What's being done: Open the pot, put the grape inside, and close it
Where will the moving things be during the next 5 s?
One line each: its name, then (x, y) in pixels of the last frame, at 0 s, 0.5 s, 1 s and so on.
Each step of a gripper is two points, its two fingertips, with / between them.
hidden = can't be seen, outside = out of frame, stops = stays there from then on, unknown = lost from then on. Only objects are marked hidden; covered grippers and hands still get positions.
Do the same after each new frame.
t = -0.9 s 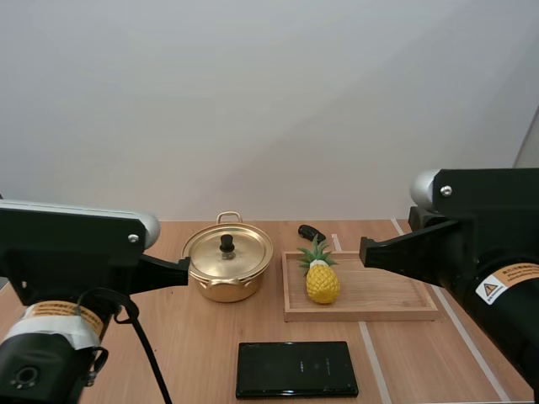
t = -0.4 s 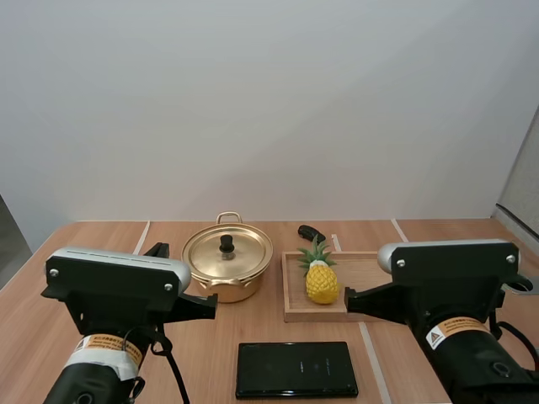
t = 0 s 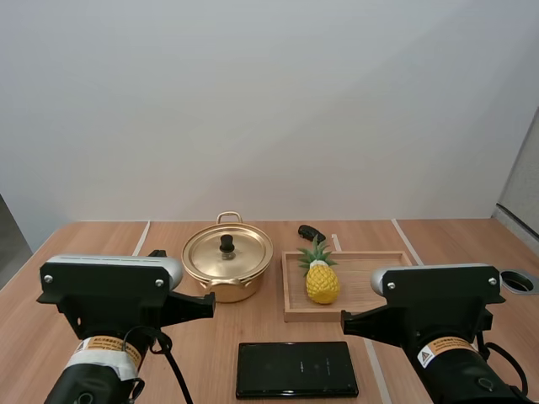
robot's left gripper: (162, 255)/(162, 255) (151, 284)/(151, 284) (150, 286)/(150, 286) (150, 286)/(150, 286) (164, 290)/(164, 290) stops
robot's right gripper: (392, 284)/(392, 284) (391, 295)/(391, 295) stops

